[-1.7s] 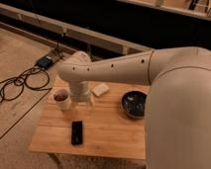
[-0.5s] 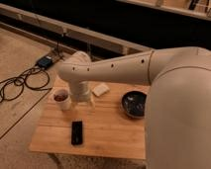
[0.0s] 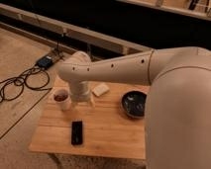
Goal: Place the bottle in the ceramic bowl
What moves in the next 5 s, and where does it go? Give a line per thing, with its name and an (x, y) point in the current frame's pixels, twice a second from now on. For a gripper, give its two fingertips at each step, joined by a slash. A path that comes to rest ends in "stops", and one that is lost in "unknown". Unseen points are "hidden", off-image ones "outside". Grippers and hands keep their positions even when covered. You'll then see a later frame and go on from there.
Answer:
robot's right gripper: (74, 112)/(95, 110) (74, 112)/(95, 110) (74, 112)/(95, 110) (77, 112)/(97, 110) (89, 107)/(108, 108) (104, 100)/(122, 102) (115, 93)/(132, 96) (122, 84)/(138, 87) (125, 79)/(141, 81) (128, 75)/(144, 76) (129, 72)/(145, 72)

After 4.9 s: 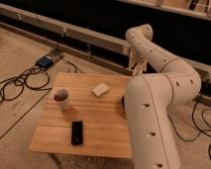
clear plastic bottle: (137, 74) (137, 74) (137, 74) (137, 74) (137, 73) (137, 72) (136, 70) (136, 70) (134, 76) (134, 82) (134, 88)
robot's right gripper: (129, 72)/(145, 73) (130, 70)/(146, 71) (133, 68)/(149, 69) (133, 65)/(149, 68) (132, 66)/(147, 69) (137, 67)/(141, 68) (138, 66)/(140, 66) (137, 63)/(139, 63) (135, 65)/(137, 66) (136, 75)/(137, 75) (137, 82)/(138, 82)

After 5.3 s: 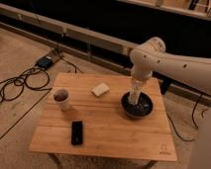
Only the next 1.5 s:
clear plastic bottle: (135, 92) (137, 95) (137, 97) (136, 97)
robot's right gripper: (137, 85)/(139, 85) (137, 88)/(142, 89) (132, 88)/(150, 94) (132, 88)/(152, 95)

